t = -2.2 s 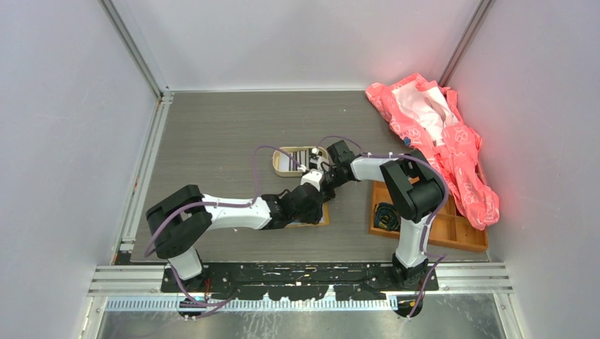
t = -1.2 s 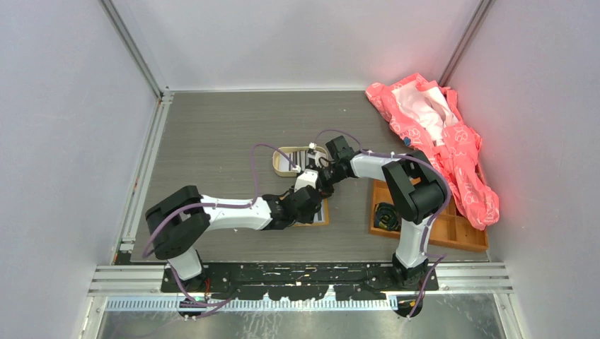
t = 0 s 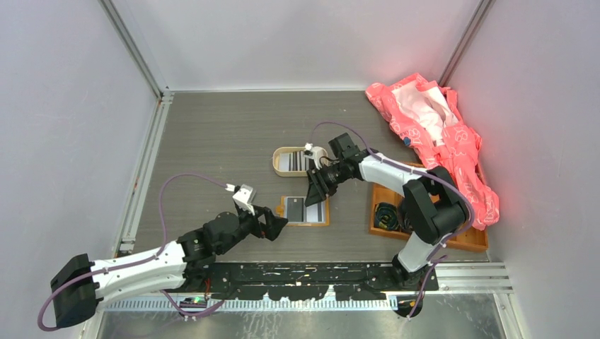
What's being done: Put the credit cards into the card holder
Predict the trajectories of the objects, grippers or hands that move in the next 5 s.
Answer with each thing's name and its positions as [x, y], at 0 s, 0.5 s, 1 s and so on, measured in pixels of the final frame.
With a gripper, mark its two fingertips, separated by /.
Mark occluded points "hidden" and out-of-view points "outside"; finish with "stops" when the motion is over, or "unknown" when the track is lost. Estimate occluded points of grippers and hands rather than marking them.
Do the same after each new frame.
robot's left gripper: [266, 208]/[287, 218] [272, 212]/[289, 219] [271, 215]/[286, 219] [275, 214]/[291, 218] [282, 211]/[296, 215] [285, 207]/[299, 211] [286, 196]/[297, 196] [286, 195]/[298, 194] [283, 202]/[295, 201] stops
robot's right gripper: [305, 205]/[309, 201] [310, 202]/[310, 202] [307, 212]/[307, 212] [302, 211]/[302, 211] [307, 205]/[307, 205] [308, 205]/[308, 205] [308, 203]/[308, 203] [306, 206]/[307, 205] stops

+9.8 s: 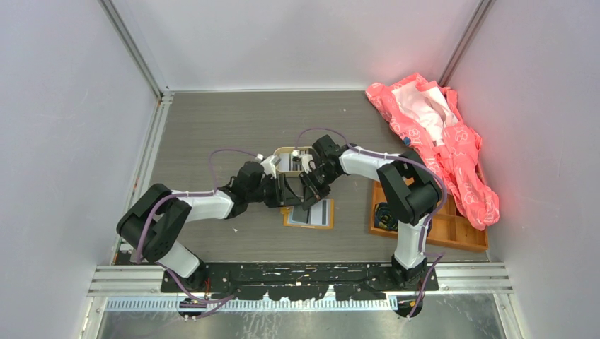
robot's left gripper: [294, 202]/[301, 202] [300, 201]/[305, 200] [305, 205]/[311, 204] [309, 207]/[315, 206] [311, 209]/[317, 209] [310, 209]/[316, 209] [305, 214]/[319, 221] [308, 210]/[326, 217] [313, 211]/[325, 216] [314, 211]/[316, 212] [315, 211]/[316, 211]
robot's right gripper: [304, 208]/[305, 208] [308, 201]/[309, 200] [314, 194]/[315, 194] [315, 192]/[316, 192] [316, 190]/[319, 189] [317, 186]/[320, 185] [319, 189]/[321, 188] [320, 189]/[323, 187] [321, 188]/[324, 187] [322, 189]/[325, 187] [325, 193]/[328, 189]

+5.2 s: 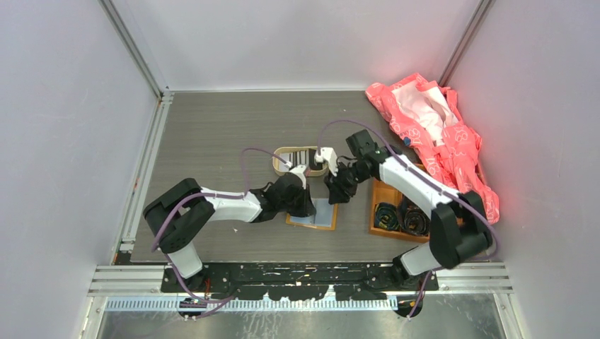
robot's right gripper: [329, 203]/[331, 194] [331, 228]/[325, 205] [331, 220]/[326, 198] [324, 201]/[328, 186] [326, 212]/[331, 198] stops

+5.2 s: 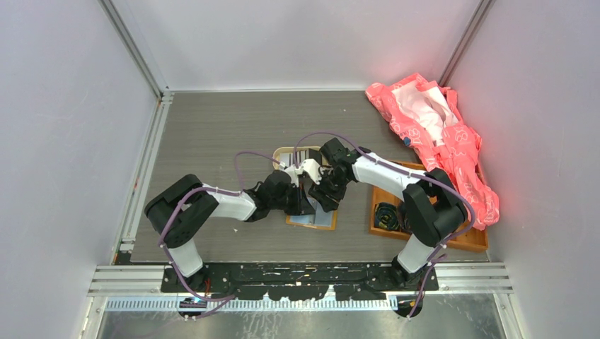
robot's left gripper: [314, 211]/[315, 211] [312, 212]/[315, 212] [308, 211]/[312, 211] [301, 214]/[310, 219] [313, 207]/[327, 214] [313, 212]/[327, 218] [316, 212]/[318, 213] stops
robot's right gripper: [325, 211]/[329, 198] [323, 212]/[327, 201] [322, 210]/[326, 202] [323, 207]/[328, 197] [333, 188]/[339, 179] [333, 188]/[339, 180] [332, 190]/[337, 181] [332, 218]/[332, 206] [327, 218]/[326, 204] [327, 221]/[324, 201] [324, 216]/[322, 196]

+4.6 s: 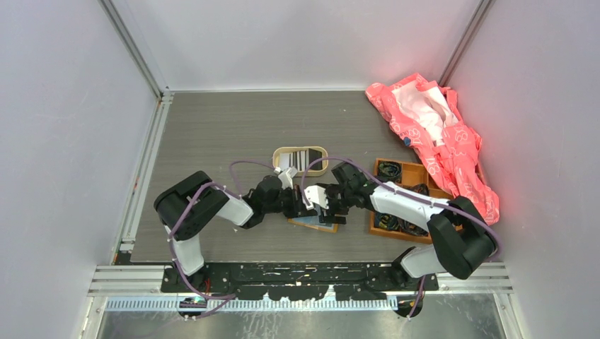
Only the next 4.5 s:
robot's left gripper: [316, 212]/[317, 212] [314, 212]/[317, 212] [298, 204]/[304, 204] [265, 192]/[283, 198] [260, 181]/[277, 188] [281, 137]/[299, 132] [281, 126]/[306, 119] [254, 144]/[276, 142] [258, 152]/[274, 153] [260, 153]/[275, 153]
robot's right gripper: [326, 221]/[323, 200] [323, 215]/[321, 195] [318, 209]/[319, 190] [301, 206]/[305, 188] [312, 181]/[319, 166] [334, 166]/[343, 154] [334, 167]/[345, 157] [314, 153]/[325, 147] [301, 158]/[316, 154] [305, 159]/[316, 156]

